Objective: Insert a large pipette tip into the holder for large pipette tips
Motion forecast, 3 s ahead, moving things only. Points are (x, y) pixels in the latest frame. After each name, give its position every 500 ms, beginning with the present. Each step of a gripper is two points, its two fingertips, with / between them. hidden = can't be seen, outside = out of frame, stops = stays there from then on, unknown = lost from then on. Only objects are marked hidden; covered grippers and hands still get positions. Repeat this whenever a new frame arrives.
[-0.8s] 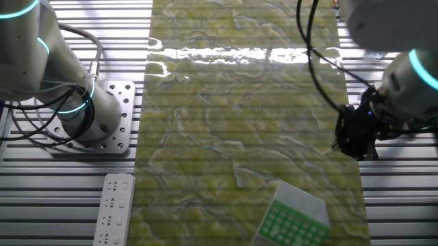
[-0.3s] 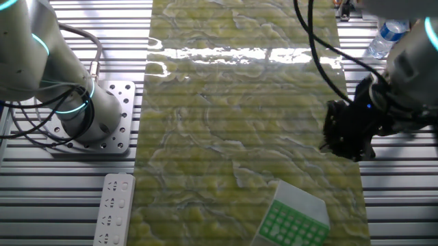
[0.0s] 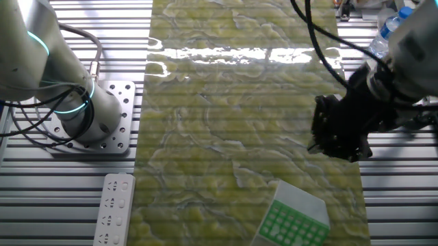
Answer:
gripper: (309, 149)/(309, 149) (279, 141)/(279, 141) (275, 142)/(275, 142) (277, 143)/(277, 143) (276, 145)/(276, 145) (278, 146)/(278, 146) (280, 147)/(280, 147)

